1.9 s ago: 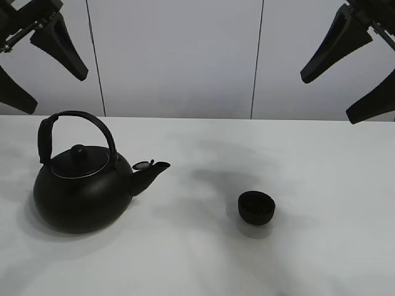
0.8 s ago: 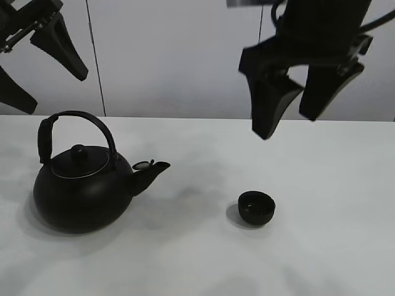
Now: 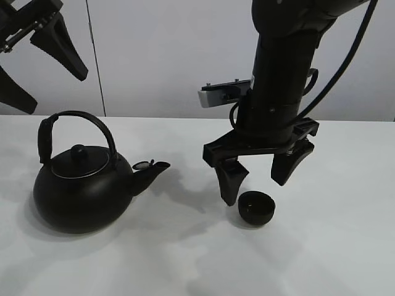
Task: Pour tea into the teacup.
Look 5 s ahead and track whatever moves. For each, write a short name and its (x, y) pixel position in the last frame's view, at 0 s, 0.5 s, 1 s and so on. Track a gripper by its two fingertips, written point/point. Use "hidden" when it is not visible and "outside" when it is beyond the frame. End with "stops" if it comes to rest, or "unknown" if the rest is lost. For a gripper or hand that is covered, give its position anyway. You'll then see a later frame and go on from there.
small black teacup: (256, 208) (256, 208) (250, 209) (240, 189) (225, 183) (209, 187) (196, 193) (193, 197) (195, 203) (192, 204) (191, 204)
right gripper: (229, 203)/(278, 183) (222, 215)/(271, 193) (228, 216)/(264, 200) (219, 194)/(254, 187) (204, 186)/(241, 183) (189, 189)/(225, 190) (178, 194)/(212, 197) (175, 198)/(209, 201) (176, 203)/(210, 206) (171, 192)/(213, 194) (178, 179)/(224, 181)

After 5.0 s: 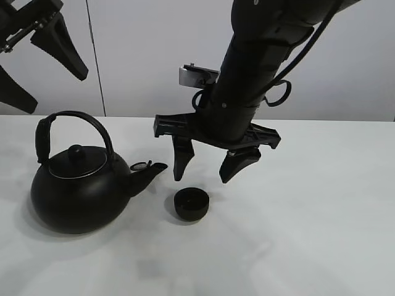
left gripper: (84, 76)/(33, 109) (84, 76)/(33, 109) (84, 75)/(34, 107) (84, 75)/(34, 107) (84, 75)/(34, 107) (84, 75)/(34, 107) (84, 75)/(34, 107) (83, 53)/(34, 86) (82, 31)/(34, 65) outside outside
right gripper: (178, 179)/(224, 181) (216, 165)/(260, 165) (367, 72)/(394, 68) outside outside outside outside outside outside outside outside

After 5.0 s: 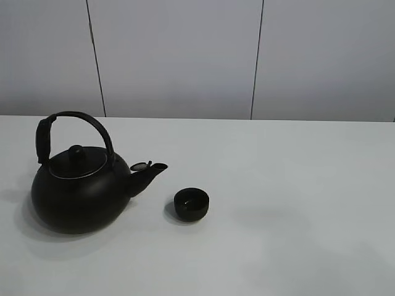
black teapot: (85, 183) (85, 183) (85, 183) (85, 183) (85, 183) (81, 181) (64, 155) (98, 127) (103, 145) (107, 160) (103, 160)
left gripper: outside outside (32, 130)/(2, 158) (50, 143)/(23, 165) (66, 140)/(49, 160) (62, 138)/(53, 160) (54, 105)/(47, 125) (81, 75)/(81, 90) (86, 97)/(99, 114) (94, 113)/(102, 137) (92, 111)/(99, 139)

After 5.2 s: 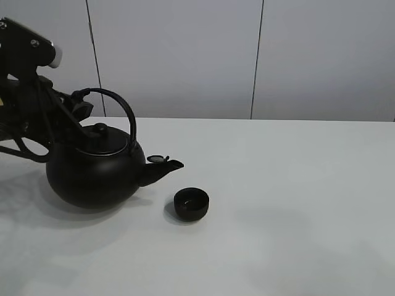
black teapot: (101, 159) (104, 159) (106, 161) (103, 161) (100, 155) (98, 156) (98, 157) (105, 154) (97, 153) (72, 165) (68, 176)
left gripper: (91, 110)/(98, 139) (95, 110)/(100, 141) (97, 111)/(103, 142) (97, 110)/(99, 146) (96, 103)/(98, 140) (96, 104)/(97, 142) (96, 104)/(97, 144) (97, 103)/(101, 134) (75, 107)/(84, 126) (46, 120)/(57, 140) (47, 126)/(55, 147)

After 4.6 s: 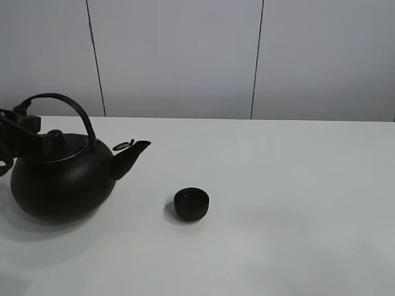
black teapot: (67, 169) (69, 179) (70, 187) stops
left gripper: (40, 124)/(52, 145) (50, 126)/(56, 148) (56, 131)/(57, 153) outside outside outside outside outside outside outside outside

